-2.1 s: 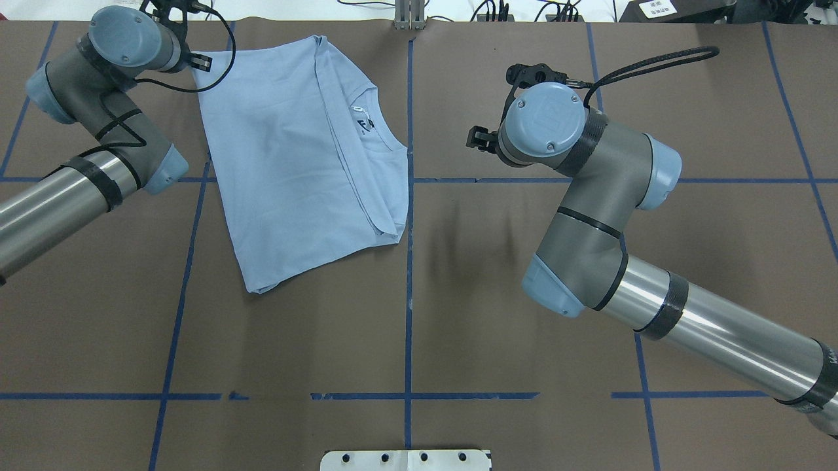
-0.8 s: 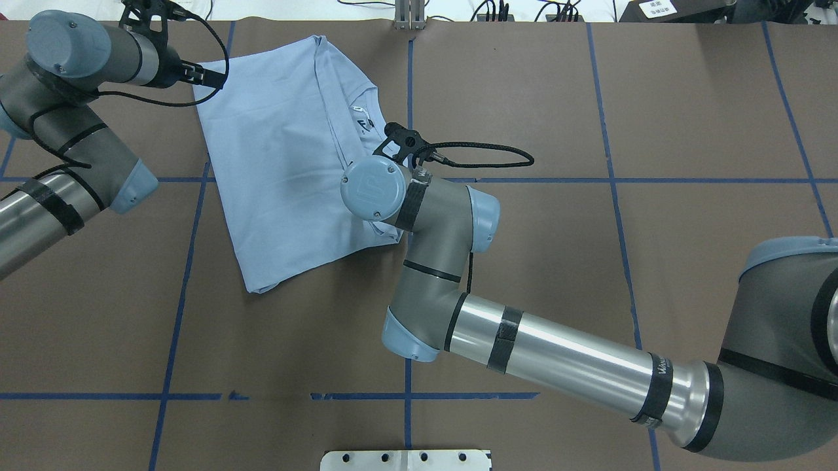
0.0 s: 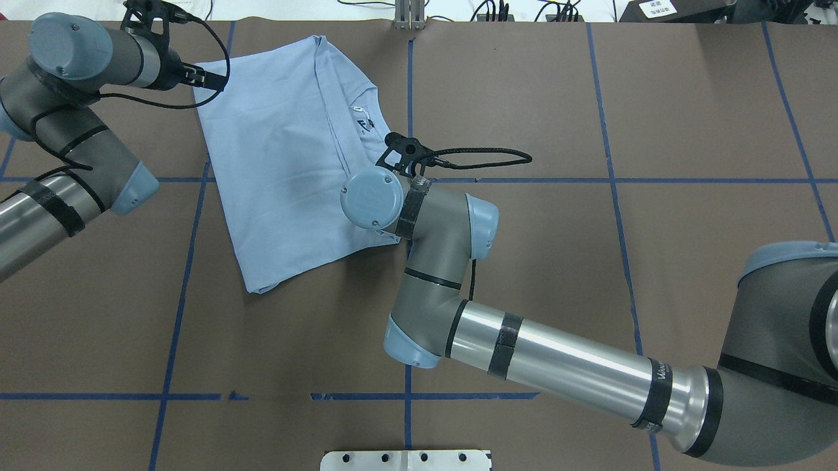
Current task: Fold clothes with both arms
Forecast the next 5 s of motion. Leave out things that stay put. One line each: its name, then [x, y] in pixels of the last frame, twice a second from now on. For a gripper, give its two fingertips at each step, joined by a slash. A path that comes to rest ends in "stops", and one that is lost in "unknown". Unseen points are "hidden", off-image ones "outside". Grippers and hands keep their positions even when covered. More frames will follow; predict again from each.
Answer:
light blue t-shirt: [299, 162] [299, 162] [335, 197] [377, 235] [403, 260] [406, 263] stops
robot's right gripper: [386, 193]/[411, 205] [393, 197]/[405, 202] [405, 200]/[406, 200] [463, 274]/[464, 275] [494, 337]/[495, 337] [484, 343]/[518, 346] [466, 387]/[514, 379] [466, 394]/[504, 381] [458, 379]/[488, 366] [457, 378]/[482, 367] [460, 379]/[479, 371]

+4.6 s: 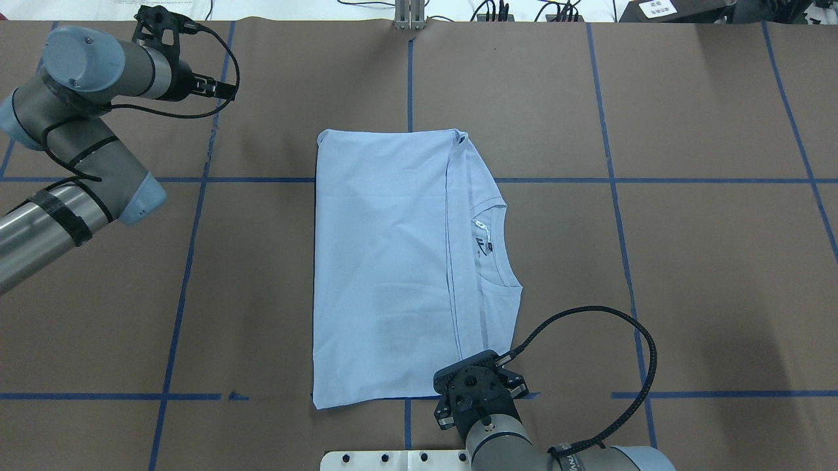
robot's left gripper: [191, 81]/[233, 93] [191, 82]/[233, 93] [191, 82]/[233, 93] [191, 81]/[233, 93] [191, 81]/[233, 93] [191, 81]/[233, 93] [194, 79]/[237, 90] [227, 132]/[268, 134] [281, 274]/[326, 266] [319, 368]/[353, 354] [321, 391]/[353, 376]
robot's right gripper: [458, 377]/[481, 368] [460, 380]/[479, 372] [463, 382]/[479, 375] [471, 377]/[471, 377] [485, 371]/[486, 371] [519, 381]/[520, 381] [508, 379]/[523, 383] [468, 348]/[511, 367] [475, 314]/[517, 340] [478, 307]/[519, 334] [478, 308]/[519, 335]

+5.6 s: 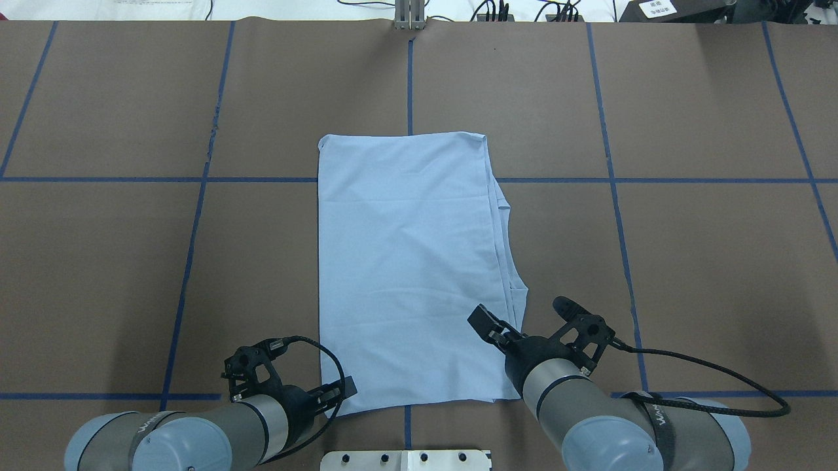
robot's left gripper: [321, 400]/[353, 386] [321, 406]/[353, 393] [329, 403]/[347, 395] [339, 398]/[340, 398] [341, 397]/[342, 397] [341, 397]/[342, 396] [341, 395]/[342, 395] [342, 395]/[343, 394] [342, 394]/[343, 394] [345, 390]/[346, 390] [337, 404]/[338, 404]
robot's right gripper: [479, 310]/[519, 336] [479, 310]/[519, 337] [479, 312]/[519, 338] [480, 315]/[519, 342] [477, 345]/[510, 373] [467, 366]/[499, 394] [469, 367]/[500, 395] [472, 364]/[497, 389] [479, 365]/[487, 373] [478, 364]/[480, 366] [487, 365]/[490, 368]

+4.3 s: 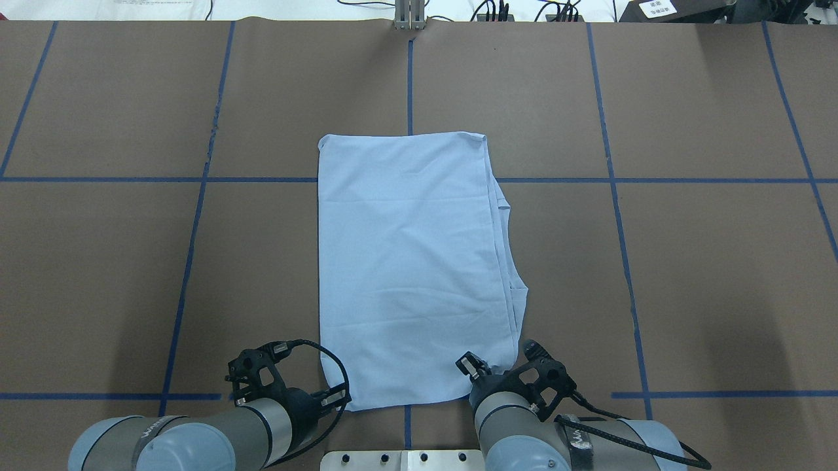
light blue t-shirt: [415, 273] [413, 280] [412, 287] [410, 283] [408, 269] [407, 257] [407, 253] stops
robot's left gripper: [342, 393]/[343, 393] [346, 394]/[347, 394] [330, 396]/[331, 396] [329, 298]/[330, 298] [327, 230]/[328, 230] [323, 205]/[324, 205] [324, 204]/[326, 203] [302, 198]/[346, 196] stops
robot's right gripper: [481, 366]/[483, 368] [481, 362]/[483, 364] [487, 361]/[490, 363] [480, 296]/[483, 299] [461, 247]/[464, 249] [457, 217]/[459, 219] [457, 211]/[461, 215] [431, 209]/[470, 228] [419, 245]/[466, 250] [436, 227]/[482, 230] [469, 179]/[515, 181]

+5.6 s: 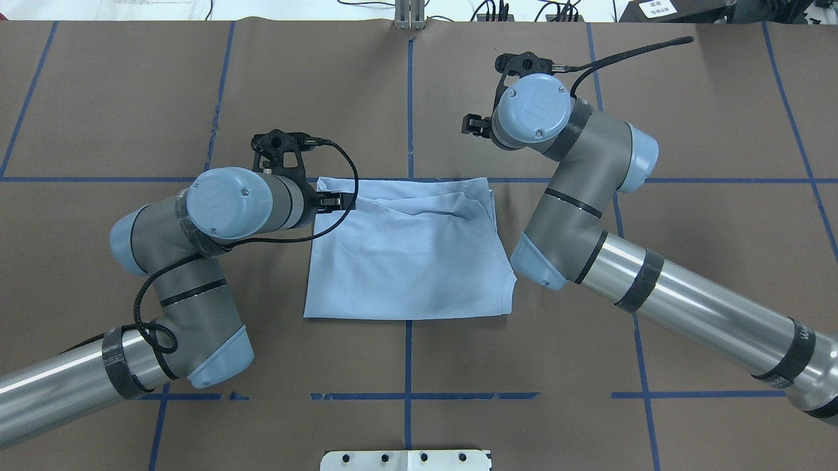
robot's left gripper: [299, 203]/[346, 202] [308, 220]/[354, 221] [309, 208]/[354, 208] [286, 154]/[330, 156] [281, 125]/[325, 128] [279, 125]/[323, 128] [272, 129]/[316, 132] [270, 129]/[314, 133] [268, 130]/[313, 133] [273, 126]/[318, 130] [242, 125]/[293, 133]
robot's right gripper: [479, 131]/[526, 138] [477, 127]/[523, 134] [478, 127]/[524, 134] [472, 133]/[519, 140] [438, 183]/[485, 193] [453, 216]/[484, 222] [462, 209]/[483, 213] [477, 204]/[477, 204] [491, 173]/[491, 173] [501, 126]/[513, 129] [549, 103]/[599, 106]

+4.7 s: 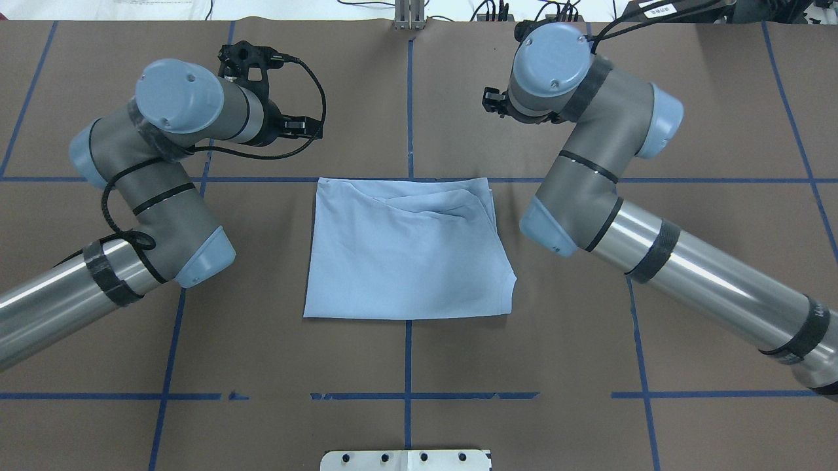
robot's left gripper: [269, 129]/[315, 133] [194, 112]/[248, 127] outside/[24, 106] outside outside outside outside outside stops
robot's right gripper: [507, 113]/[537, 119] [617, 98]/[671, 95] [824, 109]/outside outside outside outside outside outside stops

